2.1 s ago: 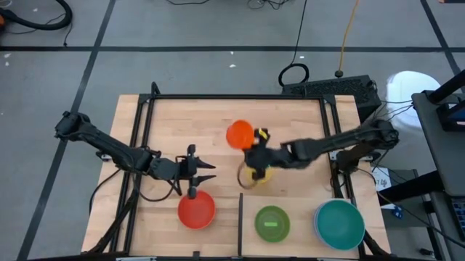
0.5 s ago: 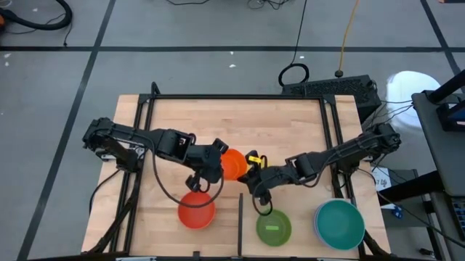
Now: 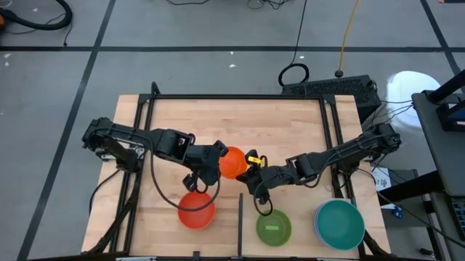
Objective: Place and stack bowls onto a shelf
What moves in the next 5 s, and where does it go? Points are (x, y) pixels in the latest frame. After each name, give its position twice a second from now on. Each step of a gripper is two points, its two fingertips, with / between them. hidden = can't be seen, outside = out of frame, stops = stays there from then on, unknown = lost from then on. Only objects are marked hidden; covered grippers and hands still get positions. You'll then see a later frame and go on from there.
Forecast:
orange bowl: (232, 162) (237, 169) (245, 186) (257, 212) (272, 222) (278, 224) (275, 226) stops
robot's left gripper: (221, 171)/(221, 171) (225, 176)/(225, 176) (234, 201)/(234, 201) (241, 231)/(241, 231) (262, 235)/(262, 235) (264, 239)/(264, 240) stops
robot's right gripper: (235, 177)/(235, 176) (235, 172)/(236, 161) (274, 165)/(280, 154) (275, 165)/(282, 154) (284, 155)/(290, 145) (284, 155)/(291, 145) (284, 155)/(291, 145) (284, 155)/(291, 145) (284, 156)/(290, 145) (281, 163)/(286, 152) (280, 164)/(285, 153)

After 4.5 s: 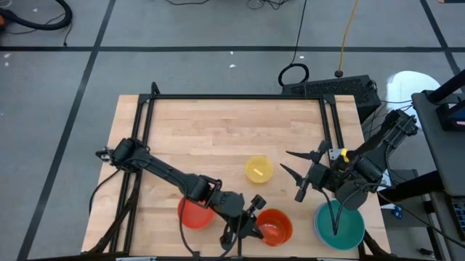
red bowl: (196, 210) (196, 210) (196, 210) (196, 210) (196, 210) (196, 210) (196, 208) (198, 202) (210, 178) (215, 179) (215, 180)
robot's left gripper: (263, 238)/(262, 239) (264, 237)/(262, 240) (259, 228)/(258, 230) (229, 230)/(229, 231) (209, 225)/(209, 226) (192, 222)/(191, 230) (186, 220)/(183, 231) (193, 219)/(192, 219) (201, 197)/(200, 198) (202, 194)/(201, 195) (198, 193)/(197, 195)
robot's right gripper: (281, 163)/(286, 152) (280, 164)/(285, 153) (280, 166)/(284, 155) (275, 174)/(278, 163) (272, 185)/(274, 173) (271, 190)/(272, 178) (268, 192)/(268, 180) (262, 196)/(262, 184) (248, 196)/(246, 184) (226, 195)/(223, 184) (227, 192)/(224, 185)

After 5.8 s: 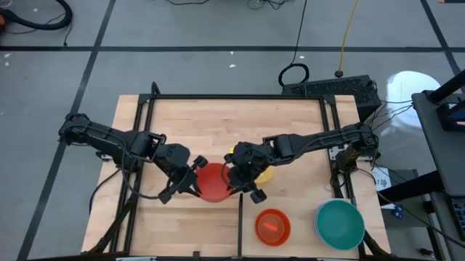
red bowl: (214, 182) (231, 170) (248, 157) (267, 158) (290, 179) (314, 205) (327, 216) (334, 220) (338, 220) (337, 219) (336, 217)
robot's left gripper: (202, 194)/(200, 196) (215, 178)/(210, 186) (221, 157)/(220, 173) (224, 182)/(223, 192) (228, 188)/(229, 196) (228, 188)/(229, 196) (228, 188)/(229, 196) (229, 189)/(230, 197) (233, 192)/(234, 200) stops
robot's right gripper: (230, 195)/(227, 192) (229, 192)/(229, 192) (231, 163)/(231, 163) (266, 176)/(266, 176) (287, 194)/(287, 194) (312, 217)/(312, 217) (325, 229)/(325, 229) (335, 236)/(335, 236) stops

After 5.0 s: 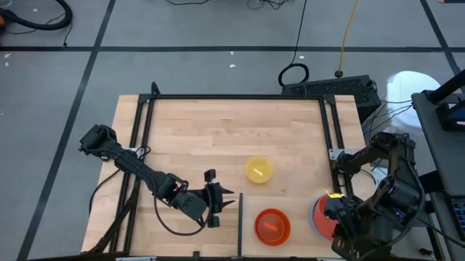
robot's left gripper: (234, 193)/(235, 201) (234, 193)/(235, 201) (234, 193)/(235, 201) (234, 194)/(235, 202) (233, 198)/(234, 206) (233, 198)/(233, 206) (233, 198)/(233, 206) (233, 199)/(233, 206) (237, 188)/(238, 196) (249, 163)/(249, 170) (243, 165)/(243, 172)
robot's right gripper: (333, 236)/(334, 236) (331, 237)/(332, 235) (325, 234)/(326, 232) (332, 234)/(332, 232) (334, 220)/(334, 218) (303, 230)/(303, 229) (293, 240)/(293, 240) (293, 235)/(293, 235) (284, 199)/(284, 199) (275, 172)/(276, 172) (256, 144)/(256, 144)

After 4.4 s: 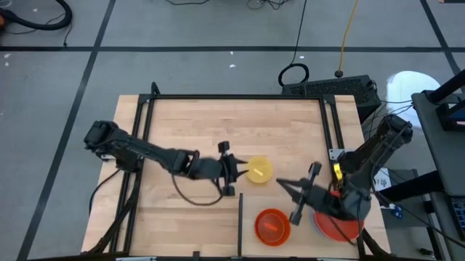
yellow bowl: (259, 170) (259, 170) (259, 170) (259, 170) (259, 169) (257, 163) (254, 157) (250, 165) stops
robot's left gripper: (246, 164)/(247, 171) (245, 165)/(245, 172) (240, 168)/(240, 175) (239, 173)/(239, 180) (238, 173)/(238, 180) (237, 175)/(237, 182) (242, 157)/(244, 167) (242, 171)/(239, 181) (244, 169)/(238, 175) (244, 171)/(242, 172) (245, 173)/(245, 173)
robot's right gripper: (277, 180)/(277, 180) (262, 149)/(262, 149) (251, 143)/(251, 143) (261, 157)/(262, 154) (260, 158)/(262, 153) (259, 154)/(260, 153) (257, 139)/(257, 139) (254, 151)/(254, 151) (254, 154)/(254, 154) (256, 154)/(256, 154) (244, 151)/(245, 145)

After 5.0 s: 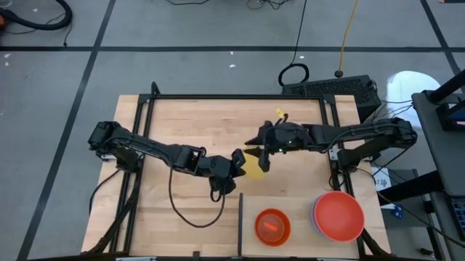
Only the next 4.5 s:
yellow bowl: (251, 164) (255, 174) (260, 189) (266, 204) (283, 207) (280, 218) (277, 232) (274, 230) stops
robot's left gripper: (245, 173)/(245, 173) (245, 184)/(245, 184) (248, 208)/(248, 208) (254, 222)/(254, 222) (274, 227)/(274, 227) (268, 235)/(268, 235) (266, 248)/(265, 248) (262, 243)/(261, 244) (265, 236)/(261, 240) (267, 223)/(266, 225)
robot's right gripper: (244, 151)/(245, 145) (253, 148)/(255, 136) (273, 164)/(274, 151) (282, 165)/(282, 153) (291, 163)/(290, 151) stops

